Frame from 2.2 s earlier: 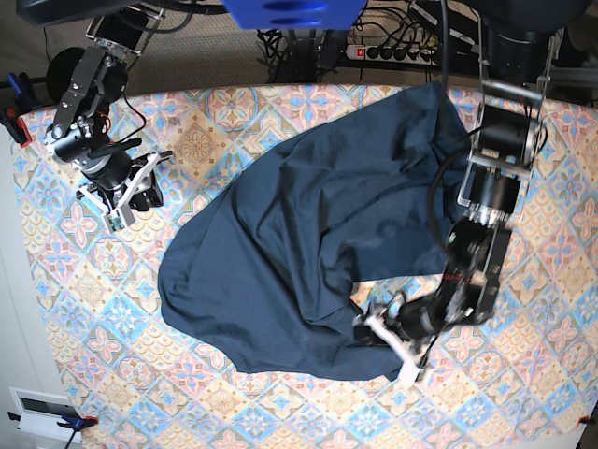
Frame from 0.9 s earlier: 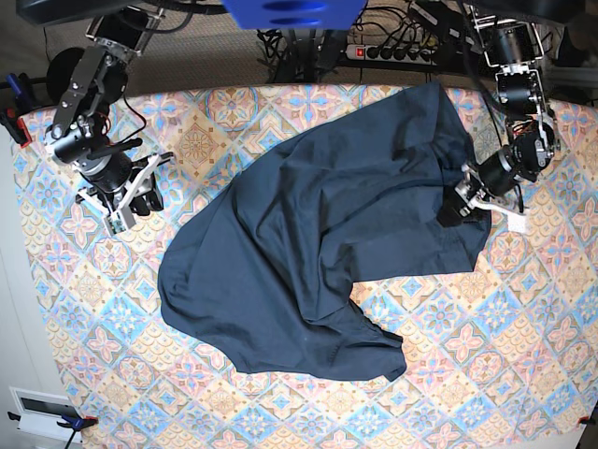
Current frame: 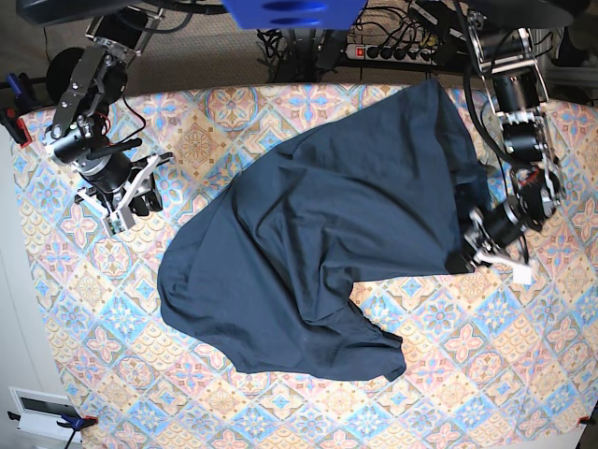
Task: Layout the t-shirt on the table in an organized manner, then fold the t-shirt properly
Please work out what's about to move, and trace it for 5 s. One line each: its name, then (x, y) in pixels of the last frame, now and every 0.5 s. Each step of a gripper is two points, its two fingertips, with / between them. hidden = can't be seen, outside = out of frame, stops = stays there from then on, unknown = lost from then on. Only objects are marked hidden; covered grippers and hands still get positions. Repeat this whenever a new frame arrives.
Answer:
dark blue t-shirt: (323, 242) (353, 257) (354, 258) (356, 259) (357, 260) (357, 260) (357, 260) (357, 260) (357, 262) (357, 265) (368, 262)
robot's left gripper: (442, 258)/(442, 259) (515, 335)/(515, 335) (567, 333)/(561, 338) (548, 294)/(535, 304) (534, 173)/(522, 182) (534, 169)/(523, 180) (527, 170)/(518, 183) (500, 170)/(491, 182) (492, 194)/(492, 194) (507, 202)/(507, 202) (571, 199)/(571, 200)
robot's right gripper: (158, 196)/(148, 200) (158, 196)/(148, 200) (168, 196)/(158, 201) (183, 194)/(172, 199) stops

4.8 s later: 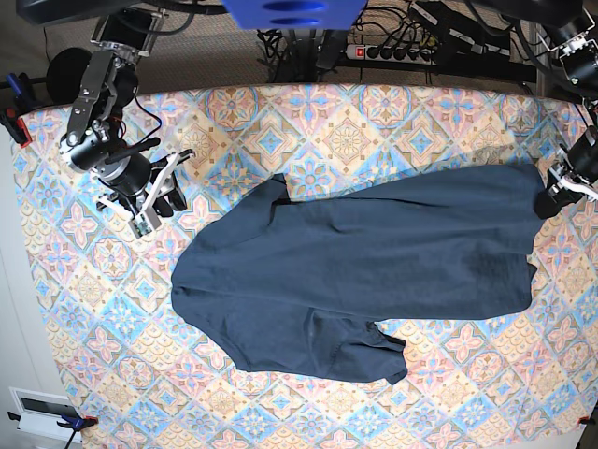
dark blue t-shirt: (360, 267) (379, 256) (379, 255) (381, 255) (381, 255) (366, 257) (351, 258) (341, 255) stops
robot's left gripper: (537, 209)/(537, 209) (570, 185)/(570, 185) (564, 173)/(563, 173) (565, 176)/(564, 176) (569, 180)/(569, 180) (570, 181)/(569, 181) (571, 194)/(571, 194) (538, 164)/(538, 164) (544, 188)/(543, 188) (557, 199)/(556, 199) (560, 210)/(560, 210)
robot's right gripper: (182, 196)/(171, 201) (201, 191)/(190, 198) (210, 211)/(193, 219) (224, 192)/(208, 198) (238, 207)/(223, 213) (240, 215)/(233, 217) (178, 248)/(177, 248) (145, 248)/(144, 248) (193, 197)/(179, 203) (229, 161)/(216, 176) (246, 155)/(236, 173)

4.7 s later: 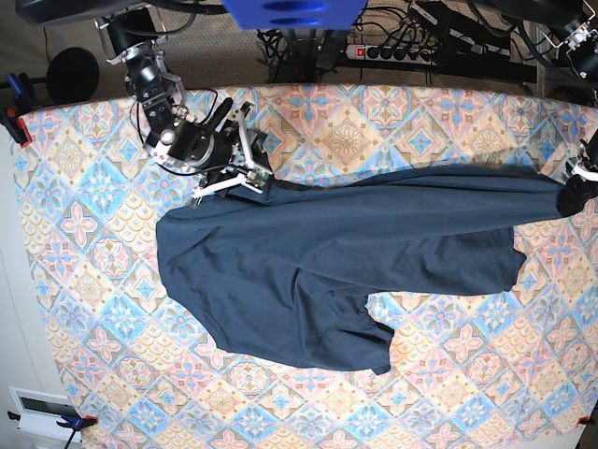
robot's left gripper: (560, 208)/(560, 208) (560, 209)/(560, 210) (560, 209)/(560, 209) (560, 209)/(560, 210) (580, 210)/(579, 210) (555, 206)/(555, 207) (460, 173)/(447, 174) (410, 144)/(397, 146) (397, 127)/(386, 130) (361, 139)/(361, 139) (426, 221)/(426, 221)
robot's right gripper: (247, 155)/(236, 173) (243, 148)/(233, 166) (258, 184)/(253, 193) (255, 173)/(250, 180) (152, 241)/(152, 241) (136, 240)/(136, 240) (137, 232)/(137, 232) (138, 233)/(137, 233) (138, 234)/(137, 234) (138, 234)/(137, 234) (128, 235)/(128, 235)

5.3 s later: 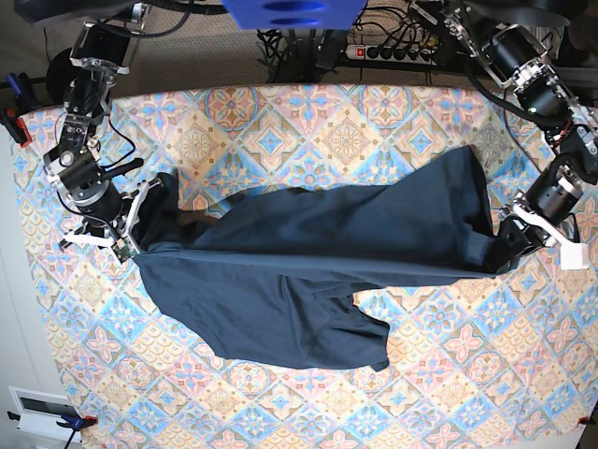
dark blue t-shirt: (323, 260) (291, 306) (255, 358) (248, 397) (255, 413) (272, 388) (338, 365) (425, 364) (445, 366) (461, 339) (469, 311)
robot's left gripper: (485, 263)/(484, 263) (511, 345)/(511, 345) outside outside outside outside outside outside outside outside outside
robot's right gripper: (127, 241)/(126, 241) (76, 290)/(76, 290) (22, 379)/(21, 379) outside outside (34, 393)/(33, 393) (24, 372)/(24, 372) (29, 414)/(29, 414) (176, 345)/(167, 351) (272, 300)/(263, 311) (331, 270)/(326, 282)

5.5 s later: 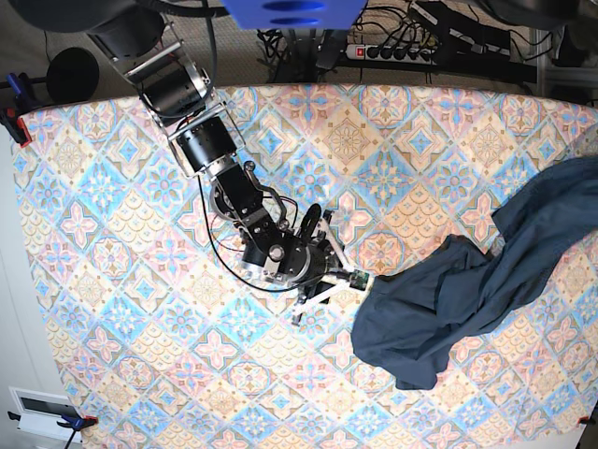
dark blue t-shirt: (477, 283) (479, 280) (480, 279) (480, 279) (480, 279) (480, 279) (479, 279) (443, 268) (406, 256) (381, 258) (381, 258)
robot's left gripper: outside (596, 160)/(596, 160) (575, 150)/(565, 155) (524, 213)/(505, 214) (475, 243)/(459, 251) (471, 243)/(459, 256) (422, 262)/(421, 263) (261, 267)/(259, 267) (274, 274)/(256, 269) (453, 268)/(442, 273) (473, 233)/(462, 239)
robot's right gripper: (331, 268)/(327, 281) (346, 261)/(342, 274) (365, 244)/(362, 257) (380, 242)/(377, 255) (353, 258)/(349, 271) (336, 254)/(332, 267) (320, 269)/(314, 281) (193, 296)/(182, 304) (171, 291)/(160, 299) (244, 252)/(236, 264) (310, 187)/(303, 205)

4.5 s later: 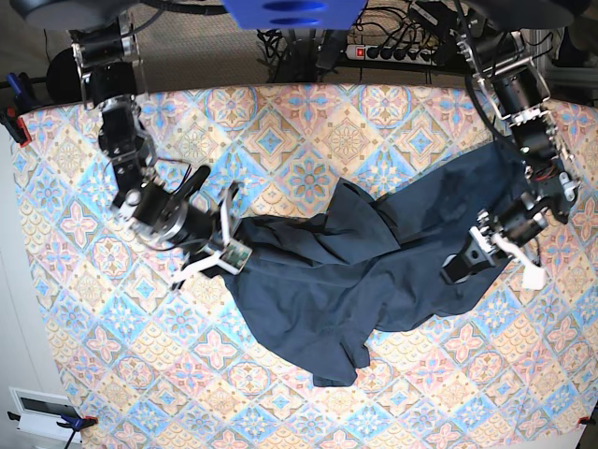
dark blue t-shirt: (381, 258) (381, 258) (381, 258) (379, 256) (377, 254) stops
robot's left gripper: (453, 268)/(442, 273) (473, 233)/(462, 239) stops
robot's right gripper: (244, 252)/(236, 264) (310, 187)/(303, 205) (287, 214)/(278, 238) (262, 215)/(252, 236) (213, 260)/(199, 276) (239, 223)/(227, 242) (271, 195)/(263, 214) (294, 211)/(286, 231) (229, 212)/(222, 233) (198, 212)/(186, 230) (192, 219)/(175, 228)

